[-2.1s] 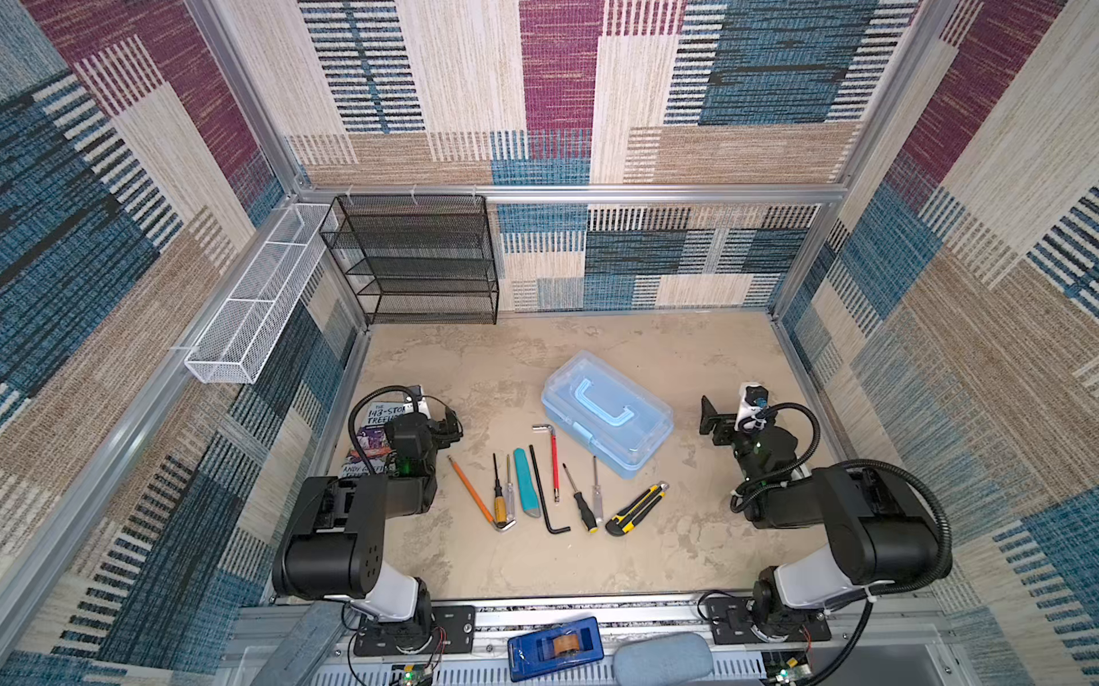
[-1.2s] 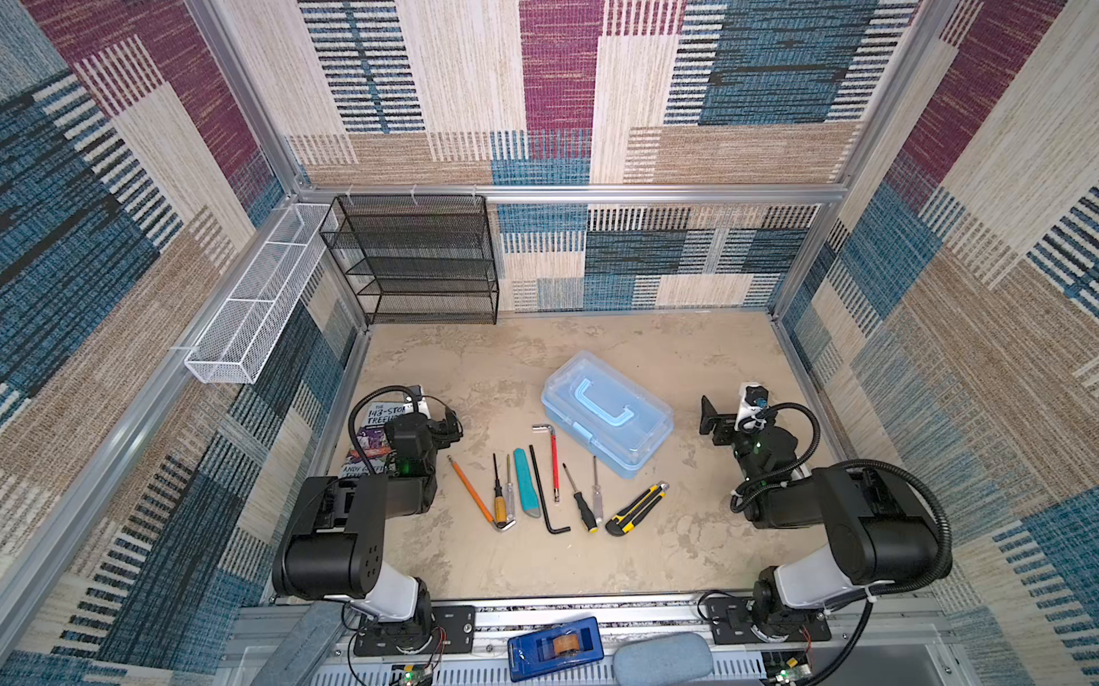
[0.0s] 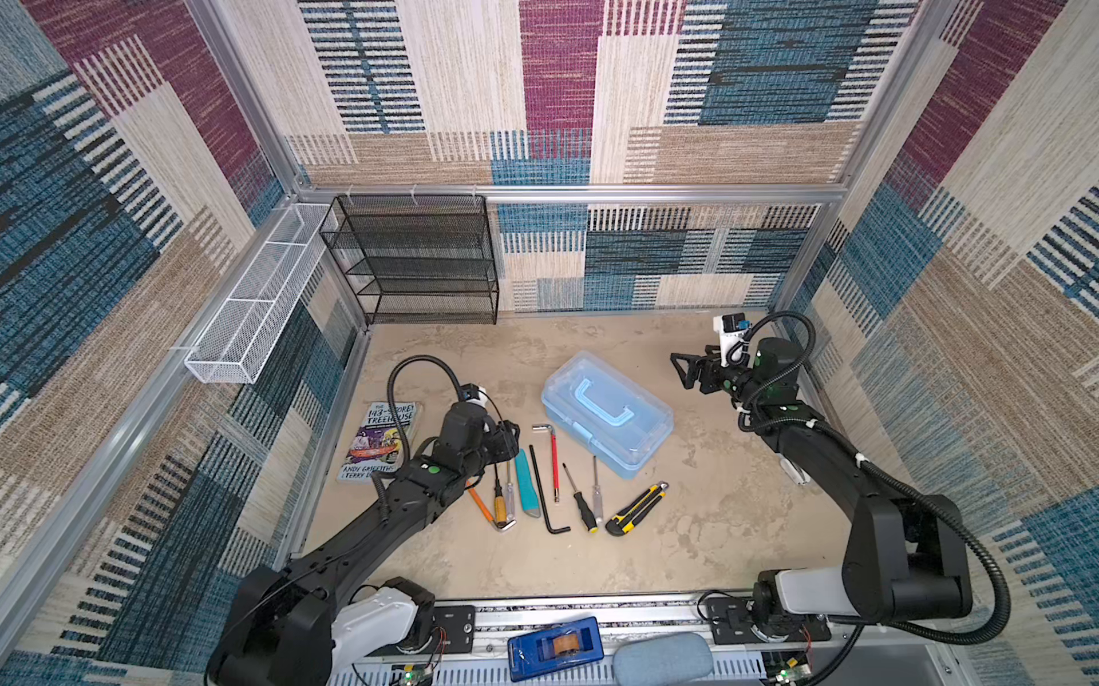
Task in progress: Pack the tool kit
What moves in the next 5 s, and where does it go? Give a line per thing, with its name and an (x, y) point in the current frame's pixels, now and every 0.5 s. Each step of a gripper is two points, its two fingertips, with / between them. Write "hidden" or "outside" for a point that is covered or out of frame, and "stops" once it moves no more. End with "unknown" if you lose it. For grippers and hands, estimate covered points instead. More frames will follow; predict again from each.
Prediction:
blue toolbox with clear lid: (606, 413) (612, 410) (628, 399) (640, 391) (640, 391) (640, 391) (640, 391) (639, 392) (637, 393) stops
robot's left gripper: (496, 434)/(519, 429) (550, 431)/(566, 427) (575, 410)/(590, 405) (595, 389)/(610, 383) (576, 415)/(594, 408) (571, 416)/(597, 405) (570, 417)/(596, 406) (572, 418)/(598, 407) (575, 417)/(600, 404) (582, 417)/(606, 403) (588, 409)/(612, 394)
robot's right gripper: (671, 356)/(703, 349) (646, 374)/(677, 362) (644, 384)/(674, 373) (649, 382)/(683, 374) (649, 370)/(683, 364) (639, 381)/(670, 372) (638, 381)/(669, 372) (637, 377)/(665, 370) (632, 377)/(658, 370) (634, 378)/(658, 375) (638, 380)/(658, 381)

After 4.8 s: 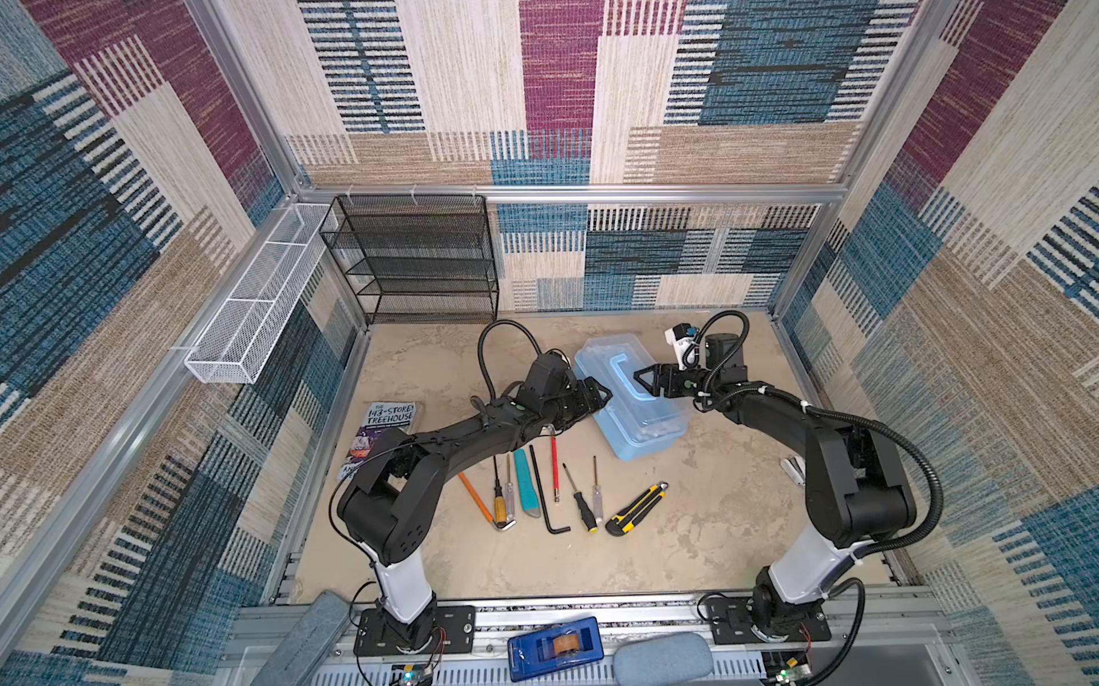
robot's left gripper: (587, 409)/(611, 394) (590, 407)/(614, 390) (591, 406)/(616, 388) (591, 406)/(616, 385) (595, 399)/(619, 378) (598, 394)/(619, 373) (601, 392)/(617, 370) (603, 389)/(615, 369) (604, 387)/(612, 369) (606, 387)/(613, 369) (621, 379)/(625, 366)
robot's right gripper: (635, 380)/(657, 379) (638, 381)/(657, 384) (639, 383)/(655, 387) (639, 382)/(654, 387) (639, 382)/(654, 387) (639, 380)/(654, 386) (640, 379)/(653, 386) (641, 376)/(655, 383) (642, 376)/(656, 383) (643, 376)/(657, 384) (642, 402)/(655, 410)

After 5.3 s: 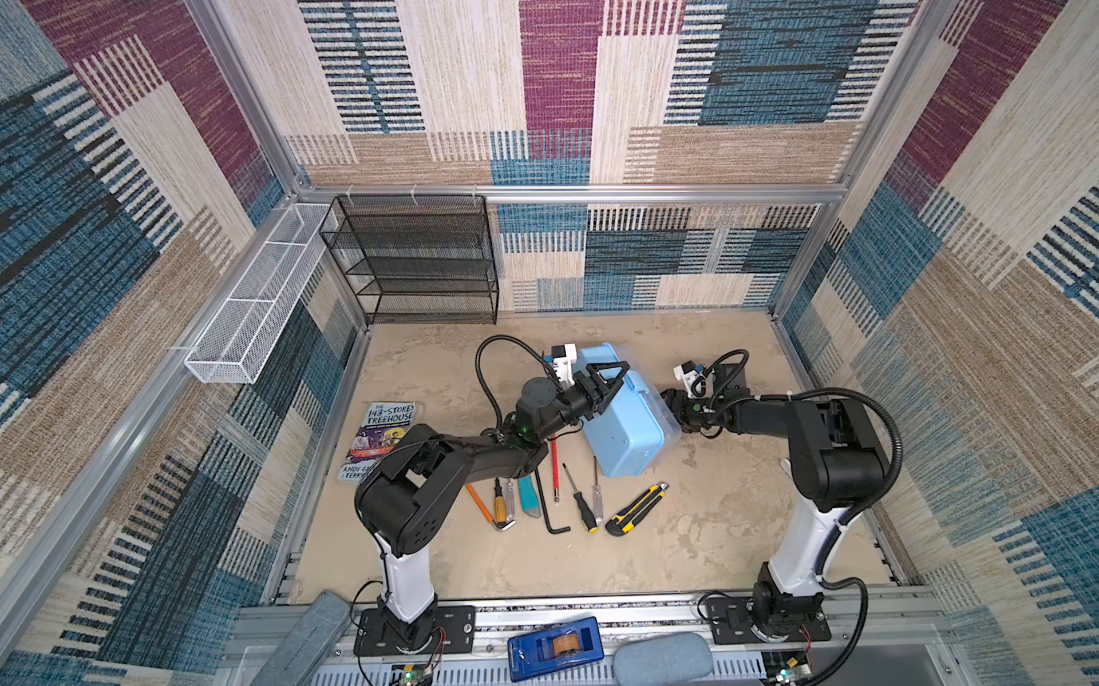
blue toolbox with clear lid: (622, 410) (622, 411) (621, 410) (622, 405) (632, 392) (634, 391) (622, 398) (616, 403) stops
robot's left gripper: (622, 380)/(628, 365) (616, 374)/(627, 358) (591, 401)/(612, 383) (600, 405)/(616, 391) (607, 401)/(624, 387) (585, 414)/(601, 399) (569, 418)/(587, 402) (556, 425)/(576, 409) stops
robot's right gripper: (642, 406)/(656, 416) (642, 401)/(656, 411) (643, 396)/(656, 405) (644, 387)/(657, 398) (652, 367)/(666, 377) (650, 367)/(663, 375) (645, 372)/(662, 378) (633, 373)/(658, 375) (617, 380)/(647, 375) (613, 390)/(644, 380) (614, 388)/(643, 379)

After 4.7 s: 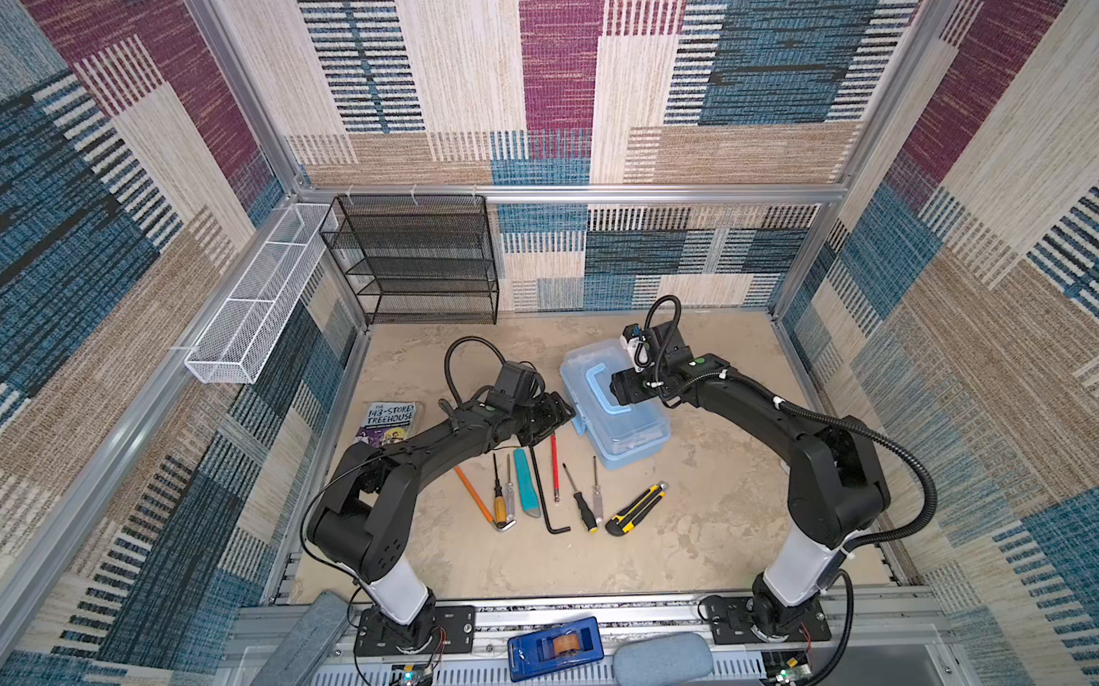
robot's left gripper: (553, 429)/(575, 413) (554, 426)/(576, 410) (565, 413)/(584, 397) (591, 394)/(608, 379) (603, 382)/(615, 368) (616, 359)/(621, 353) (626, 350)/(630, 345) (641, 348)/(646, 343) (639, 353)/(653, 340) (583, 389)/(602, 375) (550, 431)/(574, 418)
robot's right gripper: (612, 389)/(644, 379) (612, 388)/(641, 379) (621, 380)/(647, 379) (624, 377)/(645, 382) (625, 377)/(643, 385) (630, 370)/(647, 381) (638, 366)/(659, 377) (667, 371)/(697, 384) (689, 382)/(721, 398) stops

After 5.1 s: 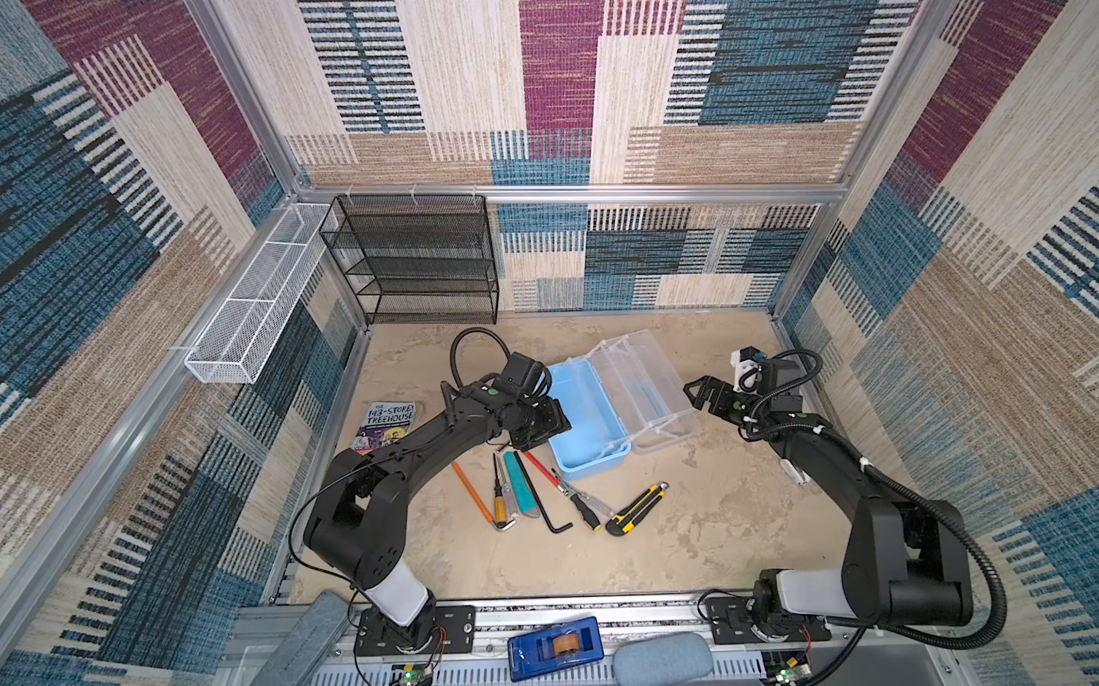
blue toolbox with clear lid: (615, 405) (624, 397) (639, 384) stops
clear-handled screwdriver: (589, 499) (589, 499) (589, 499) (589, 499) (589, 499) (589, 499) (589, 499) (589, 496) (588, 489) (585, 480) (586, 447)
robot's left gripper: (546, 439)/(570, 426) (555, 438)/(577, 427) (577, 413)/(598, 402) (552, 425)/(580, 410) (502, 450)/(537, 432) (489, 465)/(524, 443) (485, 474)/(519, 452) (482, 480)/(516, 456) (478, 482)/(512, 458) (479, 482)/(512, 459) (491, 490)/(517, 475)
robot's right gripper: (686, 388)/(717, 401) (686, 386)/(718, 401) (693, 385)/(726, 403) (698, 373)/(729, 380) (626, 422)/(653, 408) (597, 487)/(614, 472) (598, 509)/(613, 496) (596, 511)/(610, 498) (596, 507)/(605, 499) (592, 500)/(598, 494) (587, 468)/(593, 465)

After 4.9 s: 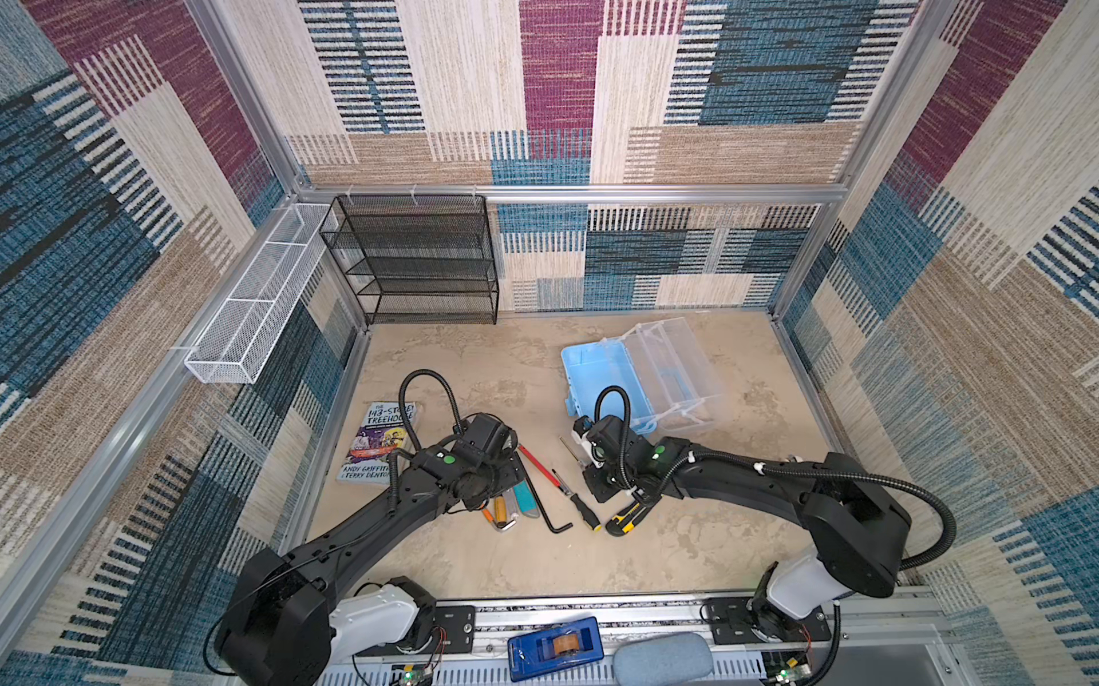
clear-handled screwdriver: (580, 461) (608, 393) (660, 364) (673, 367) stops
robot's left gripper: (487, 490)/(517, 471) (498, 493)/(517, 484) (498, 495)/(516, 486) (501, 493)/(518, 484) (501, 495)/(517, 487) (503, 501)/(516, 495) (505, 500)/(516, 495) (506, 502)/(516, 497) (507, 504)/(516, 500) (510, 503)/(517, 500) (510, 491)/(517, 488)
robot's right gripper: (587, 478)/(593, 474) (604, 409)/(611, 406) (660, 370)/(668, 369) (668, 385)/(676, 384) (664, 385)/(681, 383) (665, 378)/(687, 376) (666, 380)/(689, 377) (668, 382)/(691, 379) (668, 382)/(692, 379) (670, 381)/(694, 378) (673, 369)/(705, 368)

